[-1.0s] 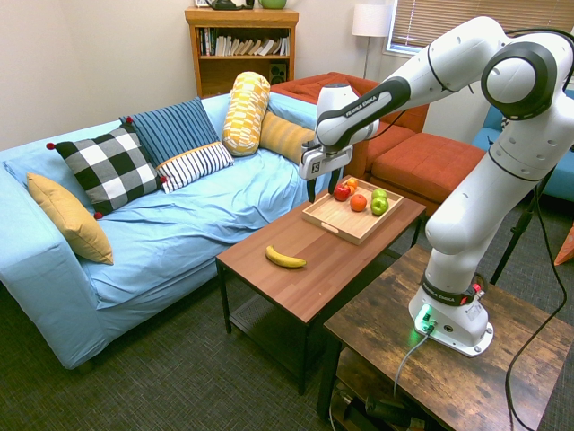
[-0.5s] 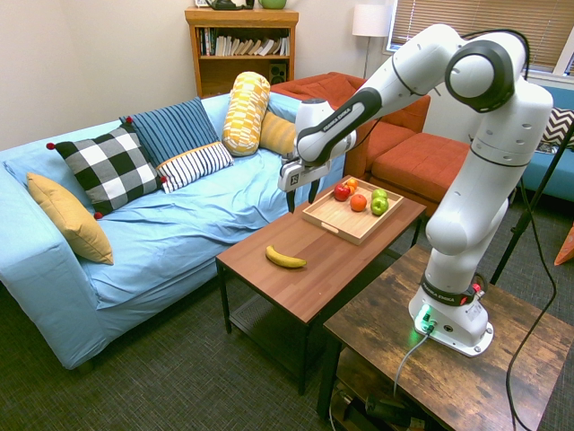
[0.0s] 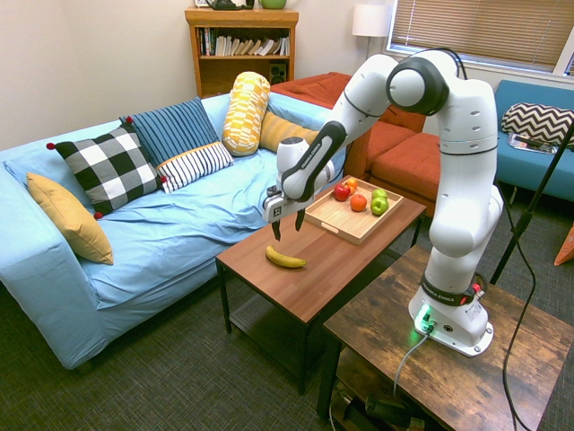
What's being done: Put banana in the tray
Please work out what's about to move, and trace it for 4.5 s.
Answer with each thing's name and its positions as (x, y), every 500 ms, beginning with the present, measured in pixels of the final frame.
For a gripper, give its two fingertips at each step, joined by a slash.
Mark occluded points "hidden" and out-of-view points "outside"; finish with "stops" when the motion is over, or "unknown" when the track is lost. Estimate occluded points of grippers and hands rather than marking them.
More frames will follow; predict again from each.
yellow banana: (284, 260) (284, 260) (284, 260) (284, 260) (286, 258) (304, 223) (332, 202) (345, 206) (347, 217) (346, 220)
robot gripper: (278, 241)/(297, 231) (272, 260)/(291, 250) (268, 266)/(287, 256) (271, 265)/(284, 257) (273, 261)/(283, 254) (290, 225)/(299, 219) (319, 201)/(327, 197) (333, 205)/(341, 201) (336, 216)/(343, 212) (334, 218)/(345, 215)

